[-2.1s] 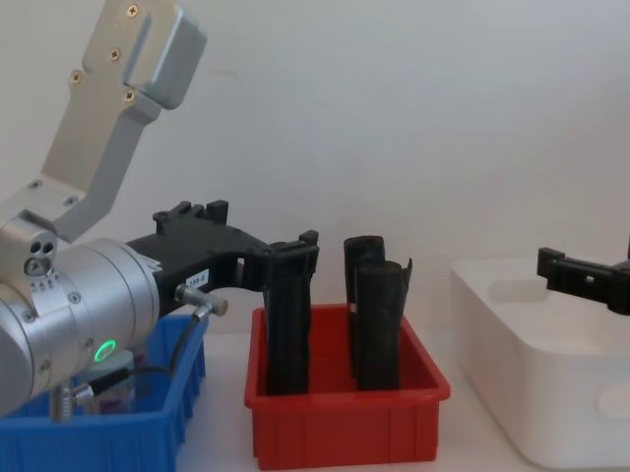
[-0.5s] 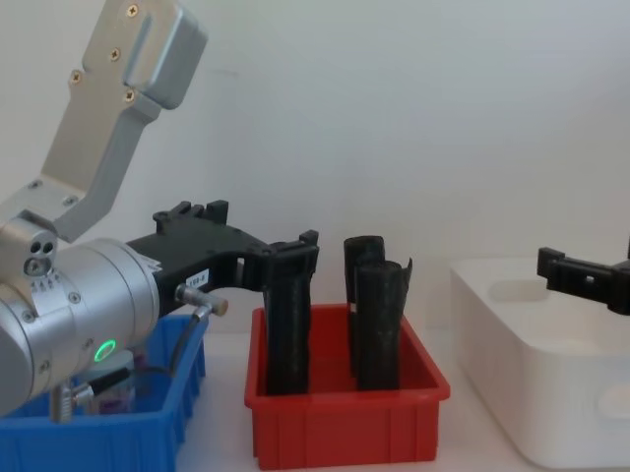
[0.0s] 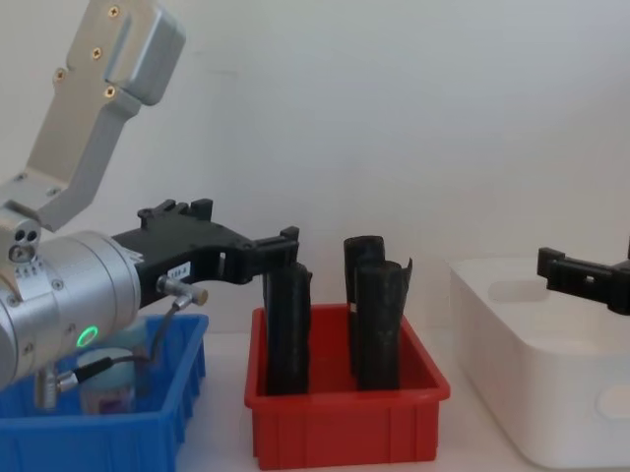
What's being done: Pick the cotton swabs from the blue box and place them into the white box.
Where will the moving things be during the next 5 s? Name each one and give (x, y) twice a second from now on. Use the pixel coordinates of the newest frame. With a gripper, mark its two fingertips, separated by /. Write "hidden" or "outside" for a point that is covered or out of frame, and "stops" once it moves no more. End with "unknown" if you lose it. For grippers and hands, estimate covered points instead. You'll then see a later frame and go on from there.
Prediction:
clear swab jar with light blue lid: (107, 390) (107, 390) (107, 390) (107, 390) (107, 390) (107, 390) (110, 389) (113, 384) (123, 349) (142, 296) (188, 249)
left gripper: (204, 209)/(291, 241) (153, 227)/(234, 253) (106, 259)/(185, 279) (80, 292)/(158, 310) (69, 320)/(146, 336) (67, 341)/(143, 354) (77, 354)/(141, 365) (85, 350)/(139, 362) (98, 312)/(148, 325) (118, 251)/(169, 266) (163, 201)/(213, 218)

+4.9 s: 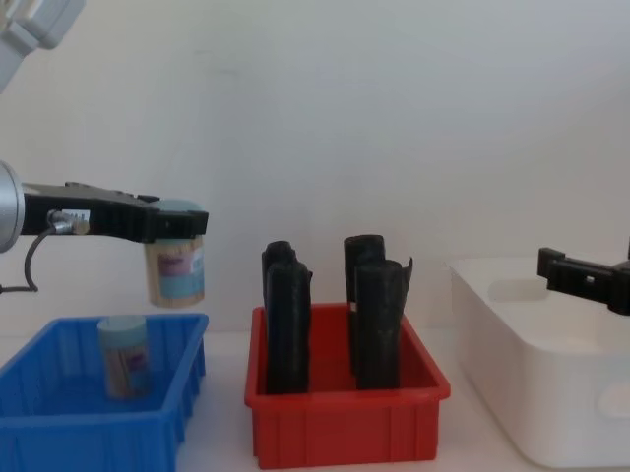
clear swab jar with light blue lid: (175, 254) (240, 231) (275, 232) (309, 233) (319, 233) (321, 233) (321, 233) (320, 233) (315, 230) (310, 228) (348, 221)
left gripper: (151, 206)/(201, 223) (215, 181)/(263, 195) (250, 180)/(298, 193) (286, 179)/(334, 191) (298, 179)/(345, 191) (299, 179)/(346, 191) (299, 179)/(346, 191) (299, 179)/(347, 191) stops
right gripper: (546, 262)/(628, 247) (546, 262)/(628, 247) (534, 261)/(620, 244) (522, 261)/(610, 241) (459, 262)/(542, 232) (377, 271)/(454, 227) (338, 276)/(407, 229) (311, 278)/(378, 234) (295, 275)/(356, 238) (279, 272)/(334, 242) (314, 264)/(369, 237)

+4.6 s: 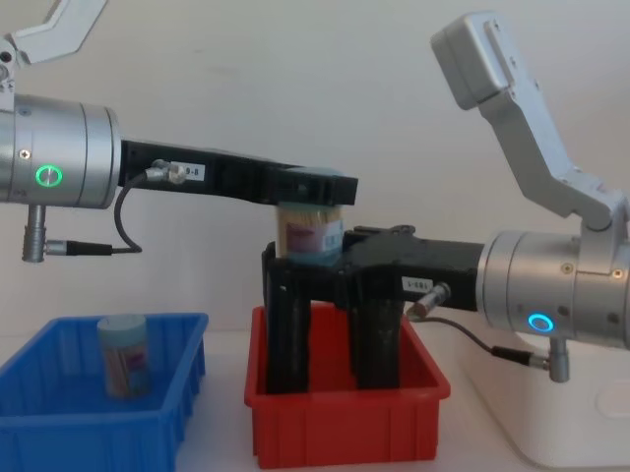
clear swab jar with light blue lid: (309, 227) (358, 219) (406, 211) (479, 201) (566, 208) (596, 267) (594, 371) (605, 405) stops
left gripper: (295, 178)/(350, 191) (294, 178)/(352, 191) (292, 177)/(353, 192) (291, 177)/(353, 192) (291, 177)/(353, 192) (291, 177)/(353, 192) (291, 177)/(353, 192) (291, 177)/(353, 192) (291, 177)/(353, 192) (291, 179)/(353, 194) (284, 189)/(350, 210)
right gripper: (276, 271)/(330, 243) (324, 262)/(379, 236) (372, 252)/(429, 229) (442, 240)/(501, 222) (527, 243)/(585, 231) (555, 266)/(612, 258) (541, 291)/(603, 282) (534, 287)/(606, 277) (545, 256)/(618, 246) (553, 237)/(628, 225) (554, 243)/(628, 231)

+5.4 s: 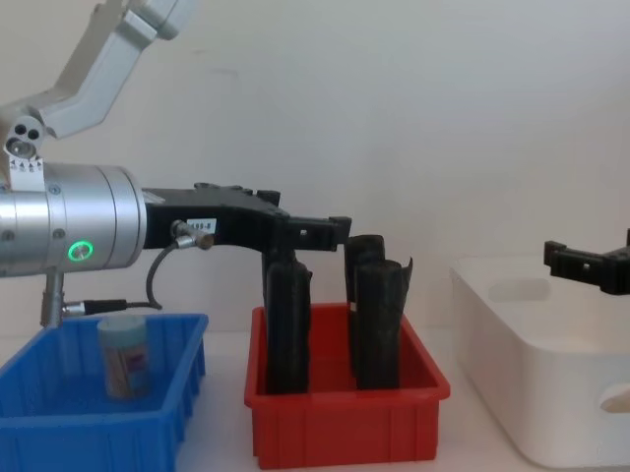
left gripper: (271, 202)/(343, 230) (253, 208)/(333, 241) (230, 210)/(318, 245) (223, 211)/(313, 245) stops
right gripper: (552, 254)/(628, 240) (547, 262)/(628, 246) (546, 262)/(628, 247) (546, 262)/(628, 247) (546, 262)/(628, 247) (537, 269)/(624, 251) (500, 278)/(581, 257) (444, 290)/(513, 264) (388, 304)/(450, 274) (350, 312)/(406, 280) (333, 305)/(382, 282)

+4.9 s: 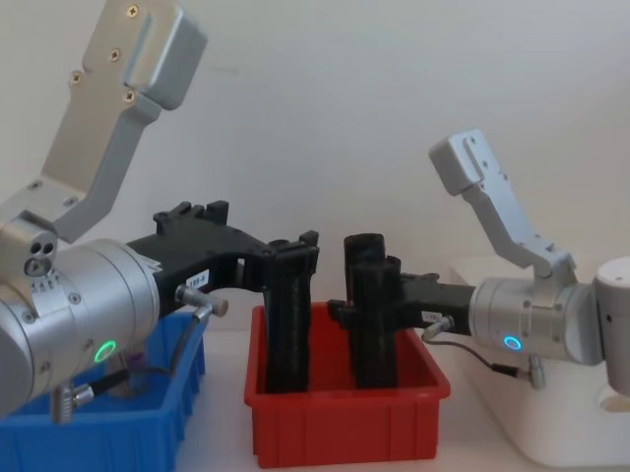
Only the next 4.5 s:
black roll of trash bags: (375, 338) (370, 326) (378, 250) (451, 223) (524, 195) (562, 313) (561, 344) (571, 347) (566, 347) (561, 346)
right gripper: (334, 310)/(383, 285) (332, 288)/(379, 269) (345, 207)/(392, 197) (417, 178)/(467, 169) (489, 149)/(541, 142) (527, 172)/(583, 159) (532, 188)/(604, 172) (534, 192)/(609, 175) stops

